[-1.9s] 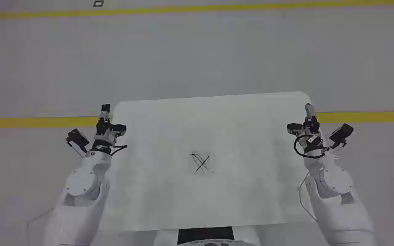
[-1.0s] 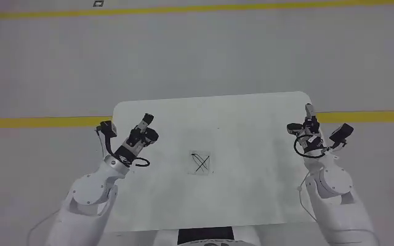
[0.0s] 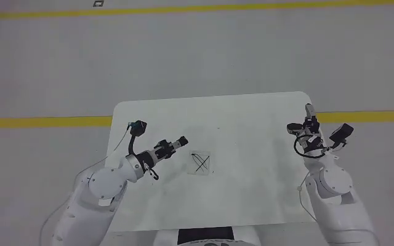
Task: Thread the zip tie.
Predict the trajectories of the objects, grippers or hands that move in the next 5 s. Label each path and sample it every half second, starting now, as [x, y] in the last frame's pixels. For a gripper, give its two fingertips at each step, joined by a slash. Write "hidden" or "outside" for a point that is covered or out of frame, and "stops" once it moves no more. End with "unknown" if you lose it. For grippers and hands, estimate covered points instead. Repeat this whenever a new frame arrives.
left gripper: [185, 140]/[169, 146] [198, 154]/[171, 146] [201, 156]/[174, 143] [205, 159]/[179, 146] [207, 164]/[184, 151] [208, 167]/[187, 154] [209, 169]/[187, 154] [212, 171]/[189, 156] [212, 169]/[189, 155] [208, 168]/[188, 155] [205, 169]/[189, 157]

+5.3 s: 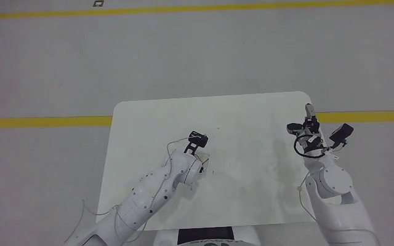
left gripper: [203, 170]/[189, 158] [203, 169]/[191, 159] [204, 169]/[192, 160] [204, 169]/[195, 161] [204, 168]/[197, 163] [203, 168]/[200, 165] [204, 168]/[201, 165] [203, 167]/[201, 164] [203, 166]/[201, 162] stops

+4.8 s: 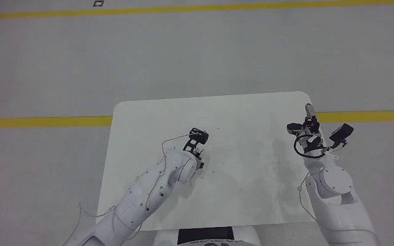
black zip tie: [198, 159] [201, 160] [203, 161] [204, 161] [204, 161] [203, 159] [204, 161] [205, 163] [190, 156] stops
left gripper: [202, 163]/[199, 159] [203, 164]/[200, 161] [203, 165]/[201, 162] [206, 166]/[203, 162] [206, 165]/[203, 162] [204, 164]/[202, 160] [205, 165]/[203, 161] [205, 165]/[204, 161] [190, 156]/[189, 153] stops

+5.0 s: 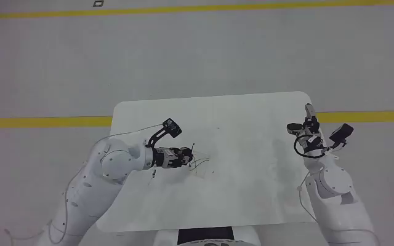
black zip tie: [191, 155] [183, 146] [180, 146] [180, 146] [180, 146] [181, 147] [181, 150] [180, 158] [183, 159] [187, 161] [188, 161]
left gripper: [191, 156]/[190, 153] [183, 148]/[182, 145] [181, 148]/[180, 145] [181, 148]/[180, 145] [181, 148]/[180, 145] [181, 149]/[180, 146] [181, 152]/[180, 149] [181, 159]/[180, 156] [184, 161]/[184, 157] [187, 162]/[187, 158] [188, 162]/[188, 159]
right gripper: [308, 105]/[289, 128] [308, 105]/[289, 128] [308, 105]/[289, 128] [308, 105]/[289, 128] [274, 113]/[268, 133] [234, 123]/[244, 134] [220, 130]/[236, 130] [201, 147]/[221, 136] [196, 153]/[215, 142] [192, 157]/[209, 146] [191, 156]/[204, 148]

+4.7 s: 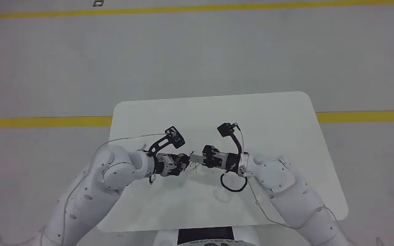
black zip tie: [188, 161] [188, 161] [188, 161] [188, 161] [188, 161] [188, 161] [188, 161] [188, 161] [193, 156] [197, 150] [201, 144]
left gripper: [188, 162]/[188, 159] [188, 162]/[188, 159] [188, 162]/[188, 159] [188, 162]/[188, 159] [188, 162]/[188, 159] [188, 162]/[188, 159] [188, 162]/[188, 159] [188, 162]/[188, 159] [194, 173]/[181, 150] [194, 165]/[180, 146] [192, 153]/[180, 144]
right gripper: [191, 157]/[206, 148] [192, 155]/[202, 148] [192, 154]/[199, 148] [192, 153]/[197, 148] [191, 152]/[195, 148] [191, 151]/[195, 148] [192, 151]/[195, 148] [192, 151]/[195, 148] [197, 147]/[199, 144] [204, 141]/[206, 139] [210, 135]/[212, 134]

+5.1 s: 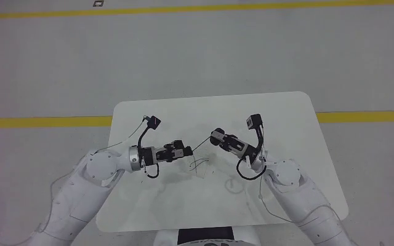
black zip tie: [202, 143] [201, 139] [200, 136] [195, 137] [191, 138] [192, 138] [192, 141] stops
left gripper: [191, 151]/[180, 143] [184, 136]/[185, 148] [185, 135]/[187, 148] [187, 135]/[192, 149] [189, 134]/[196, 149] [192, 134]/[197, 149] [197, 137]/[198, 145] stops
right gripper: [212, 133]/[214, 133] [214, 129]/[213, 133] [214, 127]/[213, 131] [208, 129]/[206, 133] [203, 130]/[201, 135] [203, 131]/[201, 136] [203, 134]/[202, 137] [202, 135]/[202, 139] [201, 136]/[201, 139] [200, 137]/[199, 140] [209, 132]/[205, 142]

